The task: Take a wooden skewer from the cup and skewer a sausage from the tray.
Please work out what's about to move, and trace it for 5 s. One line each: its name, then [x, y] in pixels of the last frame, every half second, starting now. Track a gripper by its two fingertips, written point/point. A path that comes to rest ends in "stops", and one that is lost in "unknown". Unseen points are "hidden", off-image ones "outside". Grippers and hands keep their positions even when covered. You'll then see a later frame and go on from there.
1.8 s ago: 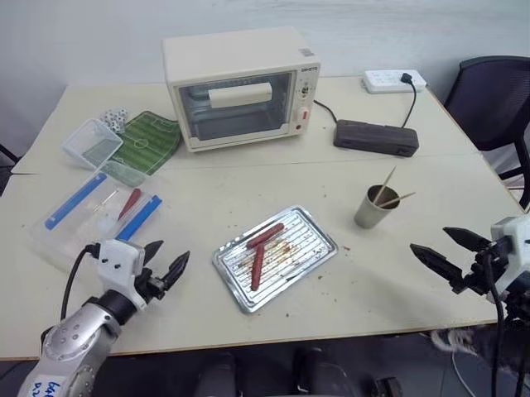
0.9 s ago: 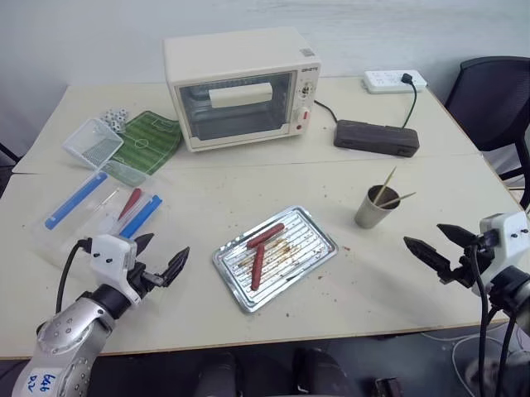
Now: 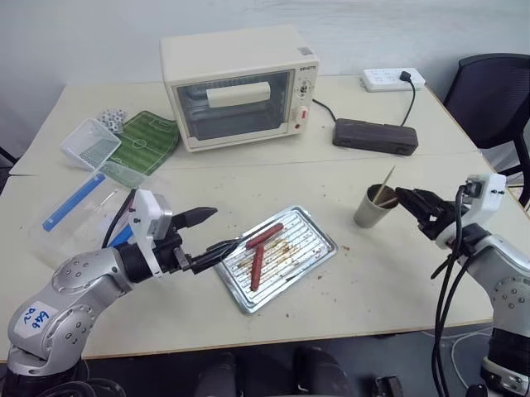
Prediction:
wooden skewer: [388, 203] [385, 196] [377, 174] [333, 167] [299, 174] [294, 161] [294, 153] [293, 145] [291, 136] [276, 136] [241, 146]
left gripper: [218, 209]/[244, 238] [220, 208]/[246, 237] [235, 198]/[260, 229] [260, 178]/[286, 214] [279, 166]/[300, 195] [287, 155]/[303, 177] [289, 152]/[299, 165] [284, 149]/[291, 158] [277, 145]/[283, 151] [259, 148]/[263, 152] [225, 156]/[230, 161]
right gripper: [395, 189]/[412, 189] [399, 180]/[406, 178] [399, 149]/[402, 145] [357, 137]/[360, 133] [323, 145]/[326, 141] [321, 132]/[324, 128] [323, 124]/[326, 120] [326, 126]/[328, 118] [329, 130]/[329, 118] [315, 154]/[318, 150] [269, 236]/[272, 231]

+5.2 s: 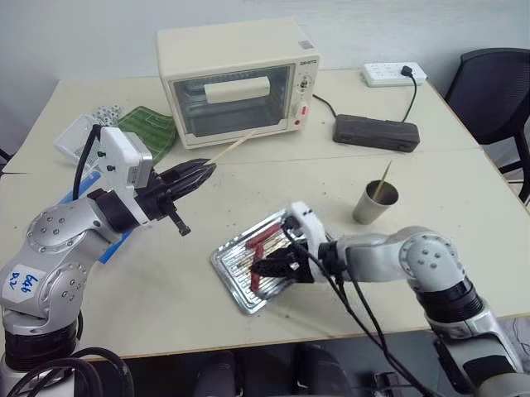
wooden skewer: [227, 151] [230, 151] [234, 147] [225, 149] [211, 149] [197, 148] [193, 149] [204, 167] [214, 185] [243, 217] [242, 207]
red sausage: [258, 267] [248, 266] [242, 265] [240, 265] [240, 265] [240, 265] [245, 261] [274, 243] [303, 224] [320, 204] [319, 203]
left gripper: [212, 160]/[216, 165] [215, 160]/[219, 165] [219, 158]/[223, 162] [211, 158]/[215, 163] [198, 158]/[202, 163] [184, 158]/[189, 163] [179, 159]/[184, 164] [190, 173]/[194, 179] [201, 187]/[205, 194] [227, 216]/[229, 223] [226, 205]/[229, 212]
right gripper: [250, 269]/[254, 264] [238, 271]/[253, 257] [237, 274]/[250, 255] [264, 247]/[271, 218] [255, 260]/[255, 236] [246, 272]/[238, 254] [246, 274]/[235, 261] [268, 252]/[261, 240] [291, 229]/[288, 219] [303, 207]/[306, 198] [301, 205]/[303, 195]

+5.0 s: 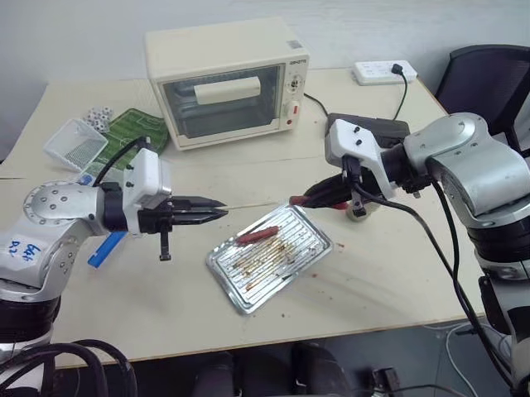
wooden skewer: [242, 207] [256, 207] [251, 206] [252, 204] [252, 202] stops
left gripper: [226, 205]/[229, 212] [238, 204]/[240, 212] [234, 203]/[236, 210] [235, 201]/[237, 208] [236, 199]/[237, 206] stops

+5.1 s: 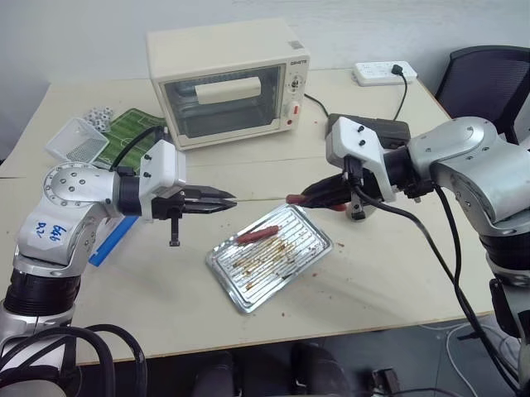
wooden skewer: [252, 199] [250, 198] [250, 198] [249, 196] [249, 194] [248, 195] [253, 195] [258, 194] [207, 185] [105, 189] [63, 214]
red sausage: [316, 203] [315, 202] [315, 201] [312, 201] [310, 200] [316, 199] [309, 197] [304, 194] [244, 172] [130, 157] [84, 181]
left gripper: [236, 197]/[237, 203] [235, 195]/[236, 202] [234, 195]/[236, 202] [233, 193]/[235, 200] [234, 192]/[236, 199] [233, 193]/[235, 199] [237, 192]/[238, 199] [242, 191]/[243, 198] [193, 187]/[196, 193] [97, 198]/[103, 202] [57, 224]/[64, 226]
right gripper: [297, 205]/[301, 194] [297, 204]/[300, 193] [297, 203]/[300, 192] [294, 203]/[297, 192] [292, 202]/[295, 191] [298, 201]/[301, 190] [290, 199]/[293, 188] [284, 201]/[286, 185] [281, 191]/[284, 158] [282, 171]/[291, 132] [277, 175]/[287, 137]

